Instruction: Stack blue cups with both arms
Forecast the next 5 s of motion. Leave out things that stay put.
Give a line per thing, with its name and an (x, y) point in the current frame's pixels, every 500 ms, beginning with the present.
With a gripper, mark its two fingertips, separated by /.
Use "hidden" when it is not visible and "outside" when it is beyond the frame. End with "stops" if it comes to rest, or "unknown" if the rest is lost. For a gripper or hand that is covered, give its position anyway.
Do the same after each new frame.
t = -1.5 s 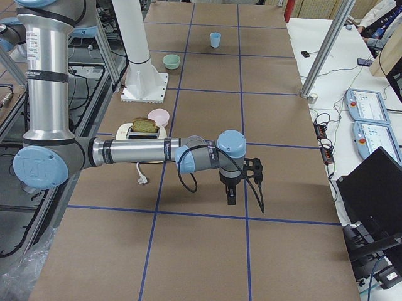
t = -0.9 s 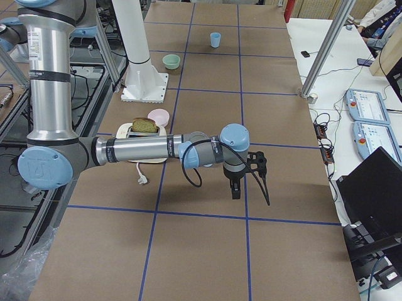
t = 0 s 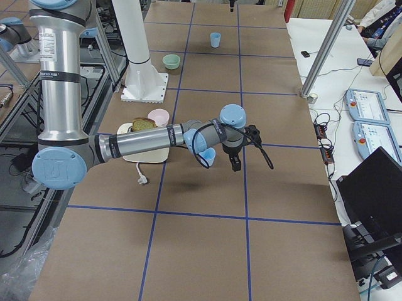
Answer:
robot's left gripper: (231, 7)/(230, 12) (229, 15)/(229, 19) (225, 20)/(225, 24) (220, 23)/(220, 27) (217, 26)/(216, 31) (215, 29)/(214, 33) (213, 31)/(213, 35) (213, 32)/(213, 35) (213, 34)/(213, 37) stops
robot's right gripper: (229, 151)/(235, 168) (224, 143)/(231, 159) (217, 147)/(224, 163) (211, 150)/(218, 166) (211, 150)/(219, 165) (212, 149)/(220, 164) (212, 149)/(219, 164) (210, 152)/(217, 165) stops

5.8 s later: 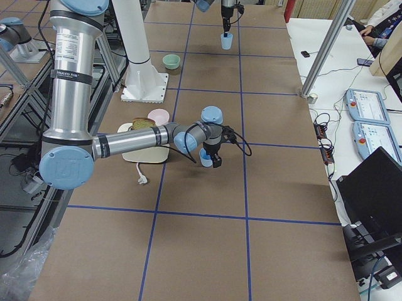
light blue cup: (227, 41) (229, 46) (231, 51) (230, 63) (229, 76) (228, 81) (227, 86) stops
light blue cup: (207, 157) (207, 157) (207, 157) (215, 147) (226, 135) (232, 119) (237, 103) (233, 91) (230, 81) (229, 77) (228, 73)
robot's left gripper: (224, 37)/(224, 37) (227, 41)/(227, 41) (228, 46)/(228, 46) (225, 58)/(225, 58) (227, 70)/(227, 71) (226, 77)/(226, 78) (225, 80)/(225, 81) (228, 75)/(229, 79) (233, 57)/(234, 62) (232, 44)/(232, 49) (232, 42)/(232, 48)
robot's right gripper: (208, 155)/(215, 167) (209, 160)/(212, 164) (210, 160)/(211, 161) (216, 155)/(216, 156) (229, 140)/(229, 140) (239, 118)/(239, 119) (241, 106)/(241, 107) (240, 97)/(240, 97) (233, 83)/(233, 83) (232, 78)/(232, 78) (231, 76)/(231, 76)

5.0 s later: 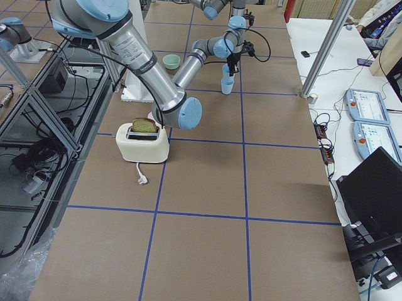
light blue cup: (228, 73) (227, 75) (227, 76) (227, 78) (227, 81) stops
robot's left gripper: (232, 42)/(232, 48) (232, 42)/(232, 48) (232, 42)/(232, 48) (232, 42)/(232, 48) (232, 41)/(232, 47) (235, 35)/(235, 41) (239, 22)/(238, 28) (241, 9)/(238, 15) (240, 0)/(237, 6) outside/(233, 5) outside/(230, 6)
robot's right gripper: (231, 76)/(231, 76) (229, 77)/(229, 78) (228, 78)/(229, 78) (228, 78)/(229, 79) (228, 73)/(233, 82) (237, 71)/(241, 82) (249, 76)/(254, 87) (263, 96)/(268, 109) (266, 128)/(274, 143) (259, 155)/(264, 173) (250, 172)/(252, 192)

